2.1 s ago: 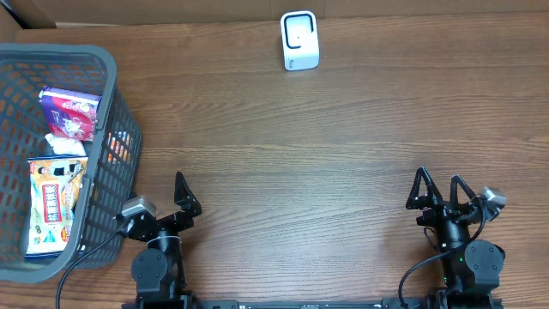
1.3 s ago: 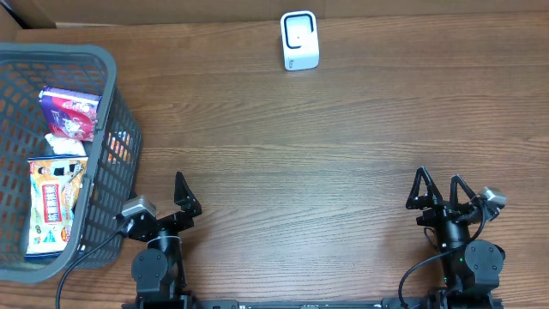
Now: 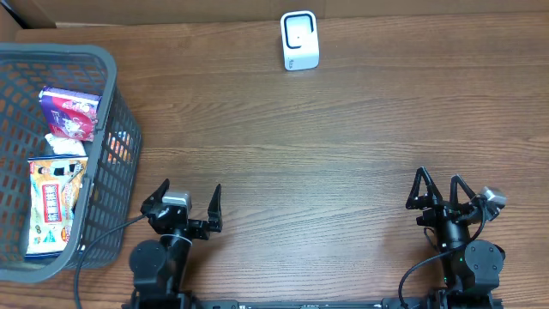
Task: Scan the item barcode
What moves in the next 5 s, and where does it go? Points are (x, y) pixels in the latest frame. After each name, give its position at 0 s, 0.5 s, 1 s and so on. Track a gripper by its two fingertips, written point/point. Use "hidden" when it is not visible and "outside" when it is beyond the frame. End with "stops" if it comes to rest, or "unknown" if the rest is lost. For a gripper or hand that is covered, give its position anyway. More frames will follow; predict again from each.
red and purple packet: (70, 113) (70, 113) (70, 113) (70, 113) (70, 113) (72, 117) (67, 127) (59, 139) (83, 146) (197, 136) (263, 194)
robot's left gripper: (172, 181)/(216, 186) (111, 153)/(171, 149) (9, 112)/(83, 88) outside/(28, 95) (30, 132)/(60, 98) (56, 123)/(73, 102) (67, 116)/(67, 116) (29, 118)/(29, 117) (63, 139)/(63, 139) (196, 134)/(196, 134) (258, 187)/(271, 188)

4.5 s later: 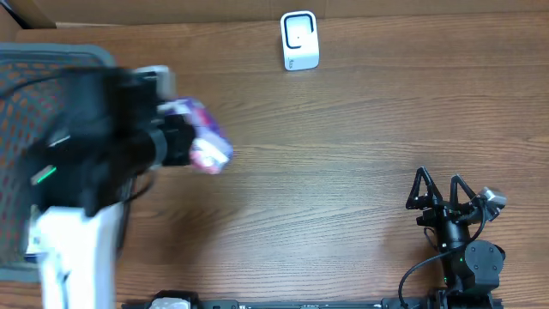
red and purple packet: (197, 136) (263, 194) (284, 186) stops
robot's left gripper: (196, 134)/(196, 134) (258, 187)/(271, 188) (218, 127)/(271, 127) outside/(5, 131) (7, 195)/(43, 154) (41, 206)/(74, 171) (60, 199)/(94, 169) (53, 202)/(88, 173) (51, 201)/(82, 177) (76, 201)/(76, 201) (45, 166)/(45, 166)

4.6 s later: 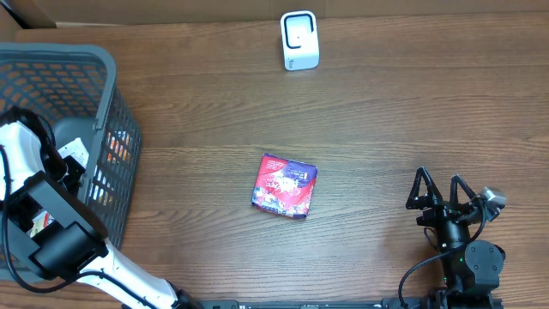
yellow and white pouch: (56, 209) (56, 209) (56, 208) (56, 204) (55, 199) (55, 197) (58, 190) (61, 185) (58, 191) stops
robot's left gripper: (76, 203)/(76, 202) (36, 152)/(37, 151) (40, 205)/(80, 174) (44, 227)/(86, 201) (40, 219)/(82, 198) (60, 210)/(60, 210) (60, 186)/(60, 186) (44, 150)/(75, 134) (50, 203)/(93, 186) (37, 206)/(82, 193) (30, 196)/(76, 188)

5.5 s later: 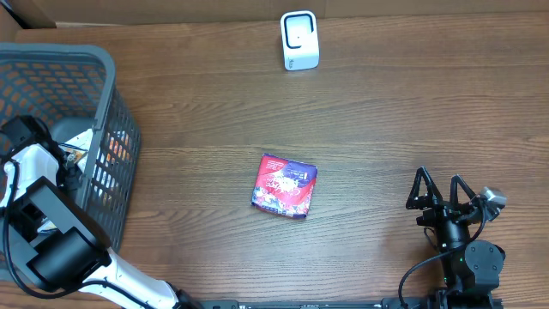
yellow and white pouch: (57, 191) (58, 189) (73, 126) (53, 76) (247, 88) (359, 156) (366, 177) stops
white tube with gold cap: (93, 160) (93, 160) (103, 159) (105, 157) (105, 157) (105, 157) (105, 157) hidden (105, 157) stops
small orange packet: (117, 148) (116, 148) (124, 138) (124, 137) (124, 137) (124, 137) (124, 137) hidden (124, 137) (126, 137) (130, 138)
robot's left gripper: (52, 197)/(53, 197) (69, 192)/(70, 192) (72, 131)/(72, 131) (70, 84)/(71, 84) (291, 117)/(291, 117) (352, 166)/(353, 166) (326, 125)/(366, 140) (55, 73)/(117, 54) (40, 155)/(80, 122) (85, 188)/(119, 162) (101, 193)/(129, 172)

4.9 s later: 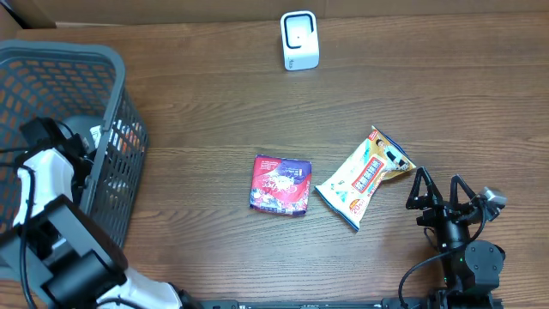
white tube with gold cap: (105, 154) (98, 155) (82, 145) (70, 98) (165, 73) (205, 136) (228, 175) (229, 182) stops
robot's left gripper: (96, 191)/(128, 167) (112, 185)/(118, 181) (90, 166)/(94, 163) (62, 110)/(65, 108) (176, 110)/(180, 110) (237, 154)/(239, 154) (208, 186)/(244, 180) (28, 99)/(82, 59) (19, 127)/(59, 95) (75, 129)/(110, 112) (104, 146)/(135, 131)

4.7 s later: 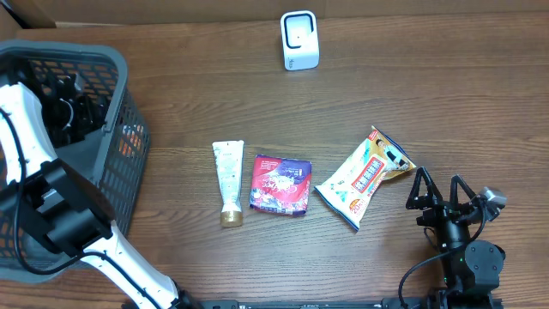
small orange packet: (131, 140) (130, 140) hidden (87, 125) (195, 120) (295, 146) (340, 181) (340, 194) (335, 201) stops
robot's left gripper: (91, 137)/(124, 121) (112, 149)/(144, 135) (132, 145)/(138, 143) (86, 127)/(87, 126) (155, 105)/(156, 105) (307, 160)/(308, 161) (343, 184)/(344, 184) (315, 201)/(348, 201) (297, 140)/(337, 146) (274, 119)/(316, 127) (269, 120)/(313, 127)
robot's right gripper: (422, 171)/(458, 179) (422, 171)/(458, 179) (422, 171)/(458, 179) (422, 171)/(458, 179) (422, 171)/(458, 179) (422, 171)/(458, 179) (422, 171)/(457, 179) (414, 173)/(449, 177) (384, 203)/(413, 189) (372, 245)/(372, 245) (386, 178)/(386, 178)

